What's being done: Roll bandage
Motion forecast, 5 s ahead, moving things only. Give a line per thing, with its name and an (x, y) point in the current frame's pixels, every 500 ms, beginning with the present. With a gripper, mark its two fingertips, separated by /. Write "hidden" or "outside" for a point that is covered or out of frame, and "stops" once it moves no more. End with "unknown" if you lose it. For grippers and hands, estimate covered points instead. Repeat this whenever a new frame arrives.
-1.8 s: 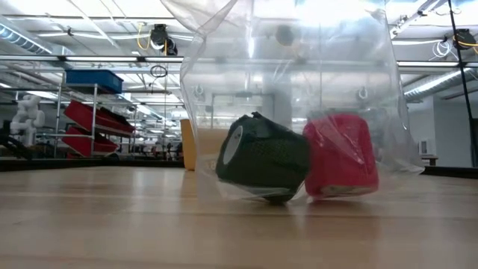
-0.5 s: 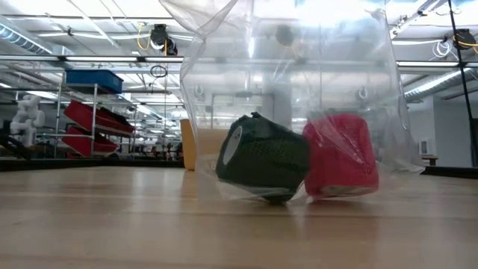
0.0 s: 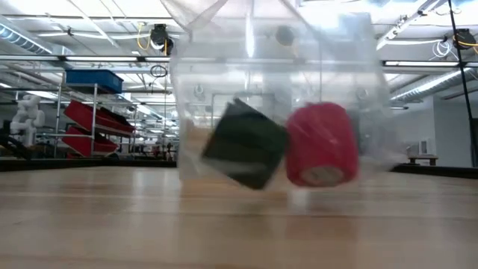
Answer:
clear plastic bag: (279, 86) (256, 37) (256, 20) (245, 26) (248, 60) (252, 95) (242, 110) (242, 123) (241, 131) stops
dark green bandage roll: (245, 145) (226, 74) (236, 53) (229, 49) (236, 82) (243, 118) (224, 129) hidden hidden hidden hidden
red bandage roll: (321, 145) (276, 78) (269, 50) (257, 49) (261, 80) (265, 115) (248, 135) (252, 146) hidden hidden hidden
left gripper: outside outside outside outside outside (228, 67)/(230, 67) (219, 80)/(222, 79) (211, 96)/(214, 96) (211, 104)/(214, 103) (208, 102)/(212, 102) (202, 95)/(209, 95)
right gripper: outside outside outside outside outside (262, 56)/(264, 58) (264, 74)/(266, 77) (264, 87)/(266, 89) (263, 101)/(265, 103) (264, 108)/(267, 110) (267, 110)/(270, 112)

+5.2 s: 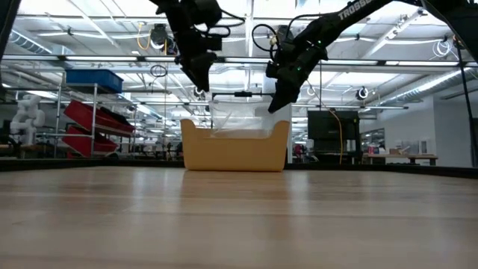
left gripper: (199, 92)/(208, 92) (203, 74)/(210, 73) (201, 61)/(207, 58) (189, 37)/(193, 34) outside outside (196, 40)/(200, 35) (183, 51)/(188, 46) (171, 64)/(175, 59) (149, 70)/(152, 63) (132, 71)/(135, 64)
right gripper: (268, 111)/(271, 113) (277, 85)/(280, 88) (295, 55)/(297, 58) (328, 32)/(331, 35) (370, 18)/(373, 21) (372, 29)/(375, 34) (366, 45)/(368, 51) (363, 68)/(364, 74) (365, 77)/(366, 83) stops

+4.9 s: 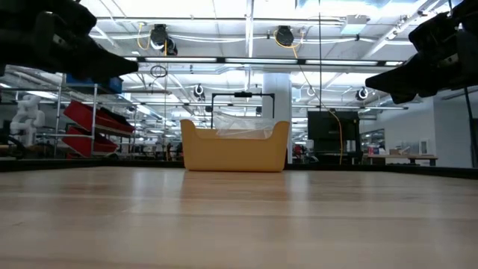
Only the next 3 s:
left gripper: (135, 72)/(138, 65) (119, 66)/(122, 61) (119, 69)/(122, 63) (119, 68)/(122, 62) (117, 70)/(119, 64) (115, 63)/(118, 56) (114, 63)/(116, 56)
right gripper: (365, 79)/(367, 85) (367, 74)/(369, 80) (377, 67)/(379, 73) (381, 59)/(383, 65) stops

